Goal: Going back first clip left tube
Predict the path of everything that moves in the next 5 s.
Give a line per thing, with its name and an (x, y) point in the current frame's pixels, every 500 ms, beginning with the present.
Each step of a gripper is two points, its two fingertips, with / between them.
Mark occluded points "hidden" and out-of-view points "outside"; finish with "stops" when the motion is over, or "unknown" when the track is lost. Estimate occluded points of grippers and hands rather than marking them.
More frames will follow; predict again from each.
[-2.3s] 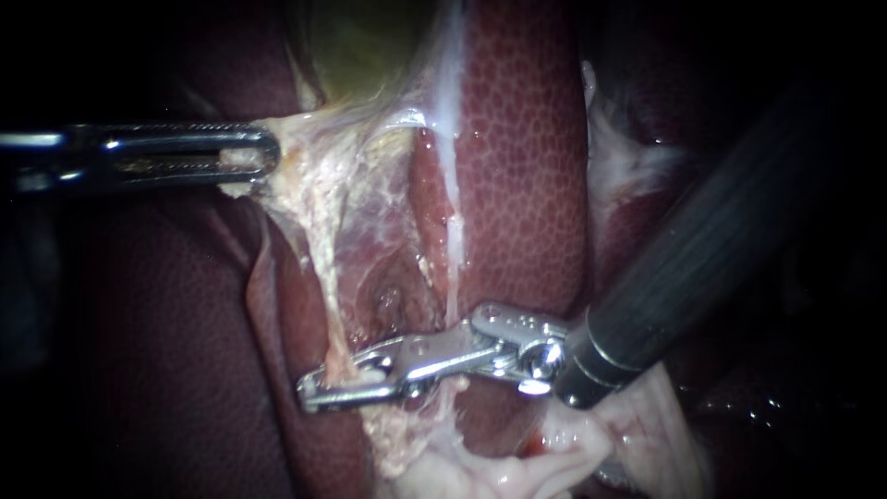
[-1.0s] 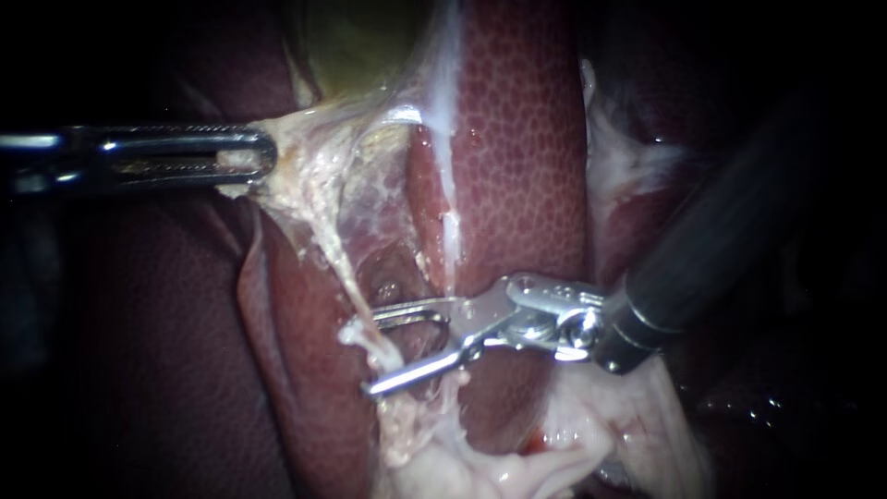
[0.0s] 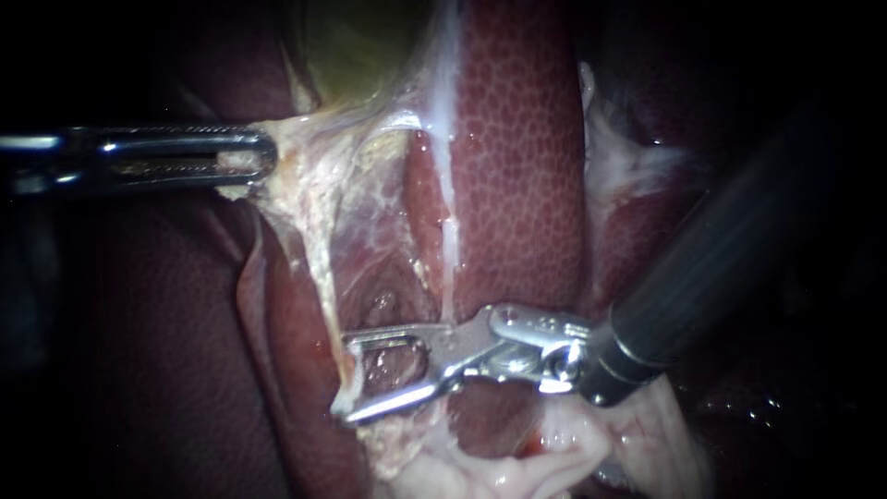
white surgical clip: (349, 384) (340, 398) (338, 404) (337, 400) (335, 395) (337, 389) (342, 383) stops
right gripper: (338, 341)/(342, 419) (323, 366)/(328, 444) (309, 374)/(320, 452) (304, 370)/(317, 449) (302, 364)/(315, 443) (303, 358)/(318, 437) (307, 351)/(324, 431) (312, 345)/(330, 425) stops

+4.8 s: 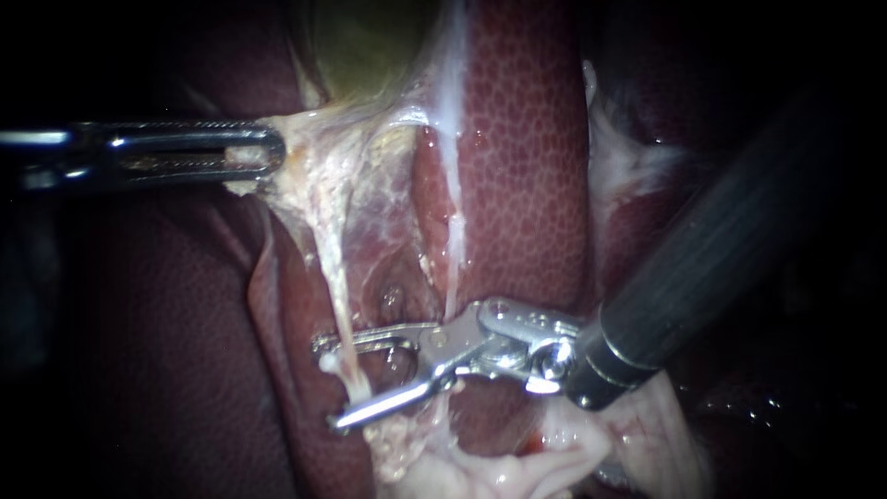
white surgical clip: (348, 376) (348, 388) (346, 395) (349, 373) (352, 380) (346, 386) (333, 394) (322, 396) (317, 395) (312, 394) (325, 390)
right gripper: (313, 342)/(331, 424) (315, 356)/(333, 437) (310, 363)/(330, 445) (312, 335)/(333, 424) (317, 345)/(334, 432) (315, 356)/(325, 429) (301, 369)/(313, 435) (289, 373)/(303, 442) (283, 369)/(297, 446) (277, 366)/(291, 449) (292, 363)/(302, 440)

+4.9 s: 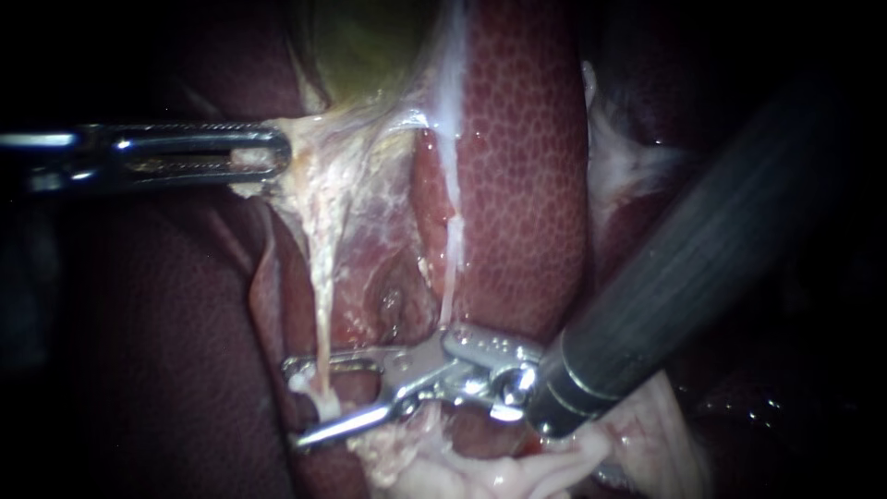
white surgical clip: (316, 392) (360, 383) (381, 376) (385, 388) (368, 373) (366, 363) (363, 359) (363, 359) (365, 359) (371, 360) (385, 362)
pale fatty duct: (323, 270) (337, 269) (345, 269) (346, 270) (336, 268) (333, 267) (335, 266) (336, 266) (337, 266) (347, 269) (369, 275)
left gripper: (291, 146)/(288, 158) (283, 146)/(280, 158) (283, 144)/(280, 157) (281, 144)/(279, 157) (281, 144)/(279, 157) (281, 144)/(279, 157) (281, 144)/(279, 157) (282, 144)/(279, 157) (284, 145)/(281, 158) (298, 150)/(295, 163) (330, 163)/(327, 174)
right gripper: (284, 366)/(292, 442) (324, 353)/(341, 431) (346, 348)/(363, 421) (366, 352)/(380, 421) (376, 345)/(395, 418) (390, 337)/(410, 411) (410, 324)/(432, 399) (425, 314)/(446, 390) (473, 275)/(495, 357) (505, 250)/(527, 336) (514, 246)/(535, 333)

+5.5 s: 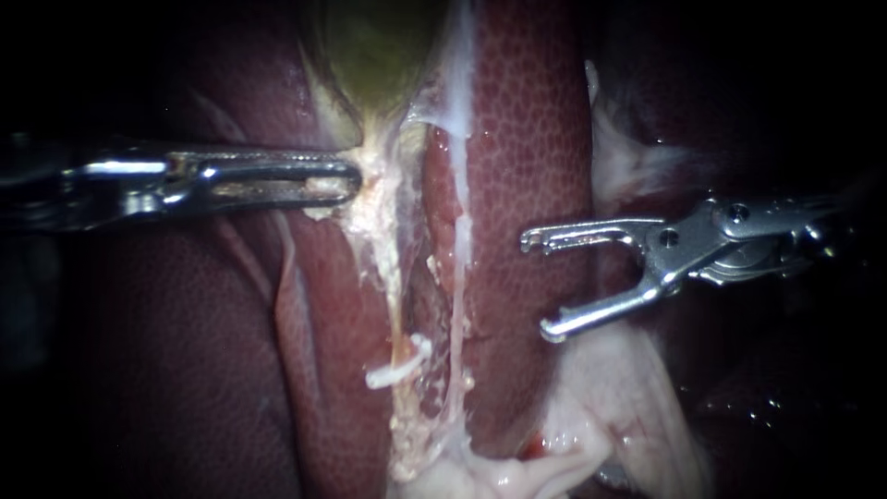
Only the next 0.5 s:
left gripper: (362, 175)/(359, 186) (384, 189)/(381, 200)

